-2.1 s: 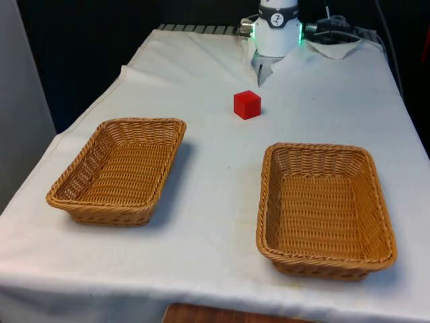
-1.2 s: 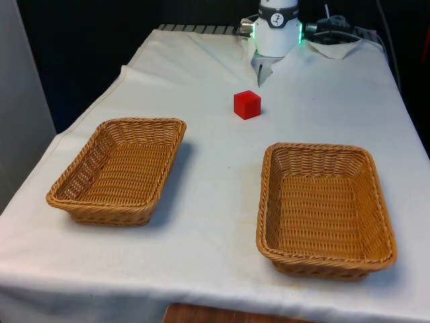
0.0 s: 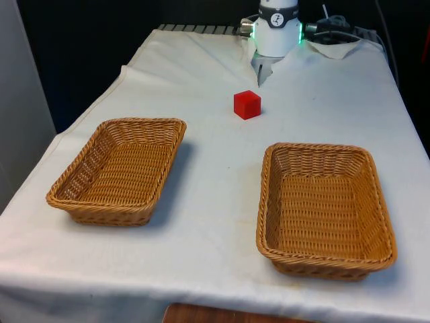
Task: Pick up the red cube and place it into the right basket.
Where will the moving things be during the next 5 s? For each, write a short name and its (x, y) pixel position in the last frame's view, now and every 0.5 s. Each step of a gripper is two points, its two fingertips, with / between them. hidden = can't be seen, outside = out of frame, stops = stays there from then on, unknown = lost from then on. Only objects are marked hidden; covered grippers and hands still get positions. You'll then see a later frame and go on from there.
black two-finger gripper: outside outside outside (267, 20)/(306, 24) (263, 36)/(301, 41) (256, 57)/(292, 62) (248, 71)/(282, 80) (240, 78)/(273, 88) (234, 90)/(264, 102) (230, 98)/(259, 112) (234, 101)/(252, 111)

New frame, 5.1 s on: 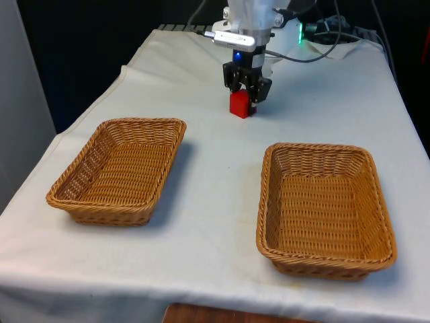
red cube: (243, 104) (242, 98) (237, 86) (229, 80) (222, 78) (208, 81) (193, 88) (178, 102) (160, 118) (141, 133) (126, 147)
black two-finger gripper: (234, 102)/(251, 111) (234, 96)/(250, 105) (228, 84)/(246, 93) (220, 78)/(239, 85) (212, 76)/(232, 83) (198, 79)/(219, 87) (182, 86)/(203, 95) (166, 100)/(189, 109) (149, 116)/(171, 127) (131, 132)/(153, 144) (114, 144)/(138, 156)

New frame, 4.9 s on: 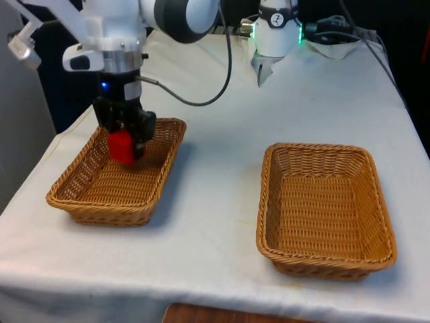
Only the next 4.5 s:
red cube: (126, 146) (126, 151) (126, 155) stops
black two-finger gripper: (116, 145)/(138, 157) (110, 140)/(137, 152) (104, 134)/(137, 147) (102, 126)/(140, 138) (107, 112)/(149, 124) (123, 108)/(169, 118) (146, 99)/(195, 108) (169, 91)/(220, 98) (191, 85)/(243, 90) (213, 80)/(266, 83)

